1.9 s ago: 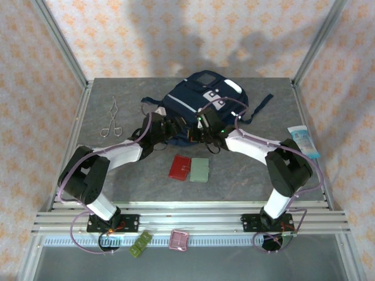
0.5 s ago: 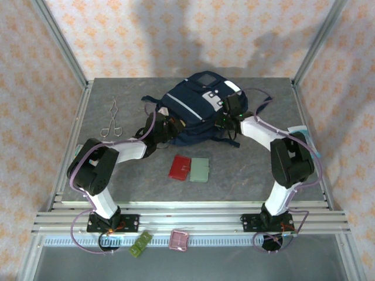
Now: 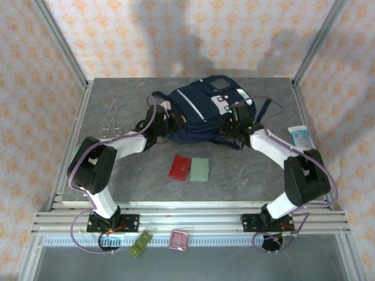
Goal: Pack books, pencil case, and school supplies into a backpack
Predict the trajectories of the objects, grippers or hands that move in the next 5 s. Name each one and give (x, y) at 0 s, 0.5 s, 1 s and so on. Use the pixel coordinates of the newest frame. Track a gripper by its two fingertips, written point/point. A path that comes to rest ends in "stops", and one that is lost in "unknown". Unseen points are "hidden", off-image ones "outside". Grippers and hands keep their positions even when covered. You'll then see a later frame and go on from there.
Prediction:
navy blue backpack: (208, 110) (208, 112) (208, 112) (206, 111) (204, 111) (202, 112) (203, 111) (203, 111) (203, 111) (199, 112) (196, 112)
robot's left gripper: (188, 118)/(188, 118) (183, 117)/(183, 117) (182, 117)/(183, 117) (178, 117)/(181, 115) (191, 118)/(199, 117) (197, 116)/(209, 116) (200, 115)/(201, 115) (202, 114)/(202, 114) (186, 115)/(186, 115) (181, 121)/(182, 121) (197, 129)/(197, 129)
robot's right gripper: (222, 126)/(222, 126) (212, 128)/(218, 128) (204, 119)/(210, 121) (205, 117)/(205, 117) (206, 113)/(206, 113) (205, 111)/(205, 111) (204, 111)/(204, 111) (205, 110)/(205, 110) (204, 114)/(204, 114) (203, 118)/(203, 118) (205, 106)/(205, 106)

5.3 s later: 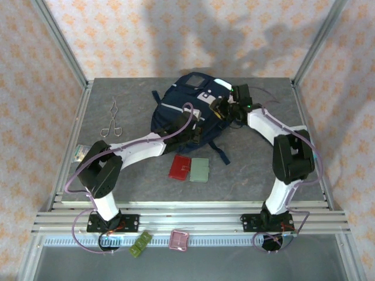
navy blue backpack: (194, 112) (194, 112) (195, 112) (195, 113) (192, 112) (186, 111) stops
pale green wallet: (199, 170) (199, 170) (199, 170) (199, 170) (202, 172) (206, 174) stops
robot's left gripper: (205, 130)/(205, 130) (205, 130)/(205, 130) (202, 131)/(202, 131) (177, 123)/(177, 123) (179, 123)/(179, 123) (195, 127)/(195, 127) (198, 128)/(198, 128) (187, 129)/(196, 131) (183, 129)/(194, 130) (188, 132)/(191, 133) (176, 131)/(176, 131)
robot's right gripper: (207, 108)/(212, 112) (198, 122)/(202, 125) (197, 126)/(197, 126) (199, 126)/(199, 126) (203, 117)/(203, 117) (207, 106)/(212, 110) (201, 114)/(205, 117) stops

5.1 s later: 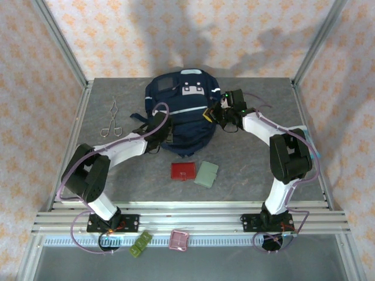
navy blue backpack: (183, 111) (187, 109) stops
robot's left gripper: (172, 130)/(172, 130) (185, 129)/(186, 129) (201, 132)/(201, 132) (197, 132)/(197, 132) (168, 123)/(173, 123) (172, 119)/(184, 121) (187, 116)/(199, 121) (193, 113)/(195, 114) (193, 127)/(202, 131) (204, 164)/(209, 168) (208, 171)/(209, 172)
robot's right gripper: (202, 116)/(202, 116) (210, 102)/(212, 104) (204, 113)/(209, 117) (199, 118)/(199, 118) (199, 118)/(199, 118) (197, 108)/(200, 110) (196, 106)/(198, 107) (206, 120)/(210, 121) (217, 166)/(222, 168) (212, 169)/(218, 170) (211, 168)/(214, 170)

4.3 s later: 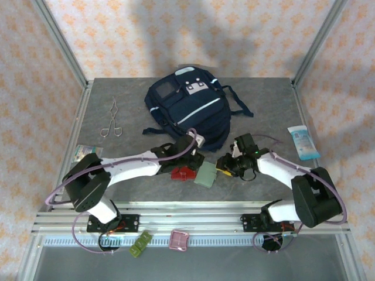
pale green wallet: (206, 174) (208, 174) (208, 174) (213, 160) (223, 140) (229, 137) (226, 136) (212, 118) hidden hidden hidden
robot's left gripper: (201, 155)/(207, 159) (206, 171)/(208, 172) (208, 172)/(210, 172) (206, 160)/(213, 164) (198, 111)/(212, 117) (198, 117)/(207, 124) (203, 115)/(203, 115) (200, 101)/(200, 101) stops
robot's right gripper: (214, 170)/(219, 171) (211, 168)/(215, 170) (209, 167)/(212, 168) (214, 161)/(214, 161) (231, 132)/(231, 132) (234, 132)/(234, 132) (232, 131)/(232, 131) (216, 115)/(216, 115) (202, 108)/(202, 108) (192, 103)/(194, 107) (200, 112)/(201, 113)

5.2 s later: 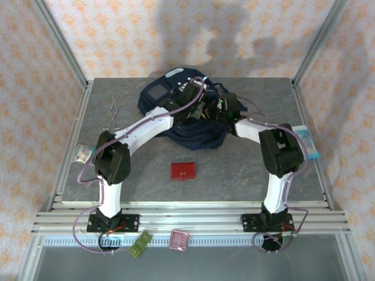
red wallet: (183, 171) (183, 171) (183, 171) (183, 171) (183, 171) (185, 170) (187, 169) (196, 154) (228, 128) (238, 125) (237, 125)
robot's left gripper: (202, 102)/(202, 102) (202, 103)/(202, 103) (197, 106)/(204, 108) (172, 139)/(184, 139) (169, 166)/(180, 163) (178, 166)/(182, 166) (182, 166)/(182, 166) (181, 156)/(188, 155) (193, 119)/(207, 121) (202, 115)/(216, 122) (202, 110)/(203, 110)
robot's right gripper: (196, 111)/(196, 111) (192, 110)/(197, 114) (208, 123)/(213, 124) (200, 145)/(206, 144) (193, 164)/(198, 163) (191, 169)/(195, 168) (190, 170)/(193, 169) (198, 159)/(198, 159) (231, 129)/(231, 129) (242, 130)/(242, 130) (240, 129)/(240, 129)

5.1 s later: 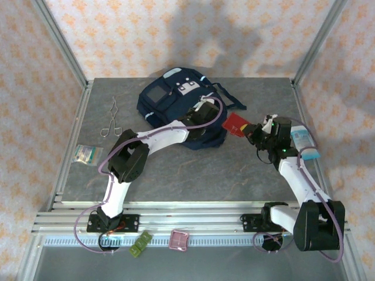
navy blue backpack: (183, 108) (184, 109) (189, 114) (191, 116) (192, 116) (194, 115) (194, 115) (195, 114) (196, 115) stops
red wallet: (236, 125) (219, 118) (215, 108) hidden (209, 107) hidden hidden hidden hidden hidden hidden
robot's left gripper: (202, 110)/(202, 110) (201, 100)/(201, 100) (208, 104)/(209, 104) (211, 104)/(211, 104) (214, 106)/(214, 106) (226, 116)/(235, 118) (190, 121)/(201, 118) (196, 125)/(198, 125) (199, 122)/(199, 122) (199, 123)/(202, 121) (201, 121)/(202, 121)
robot's right gripper: (239, 130)/(239, 130) (223, 123)/(223, 123) (209, 109)/(209, 109) (203, 107)/(206, 111) (225, 118)/(229, 121) (223, 134)/(228, 136) (210, 139)/(215, 140) (210, 139)/(215, 139) (198, 148)/(203, 147) (199, 134)/(204, 135) (201, 131)/(206, 132)

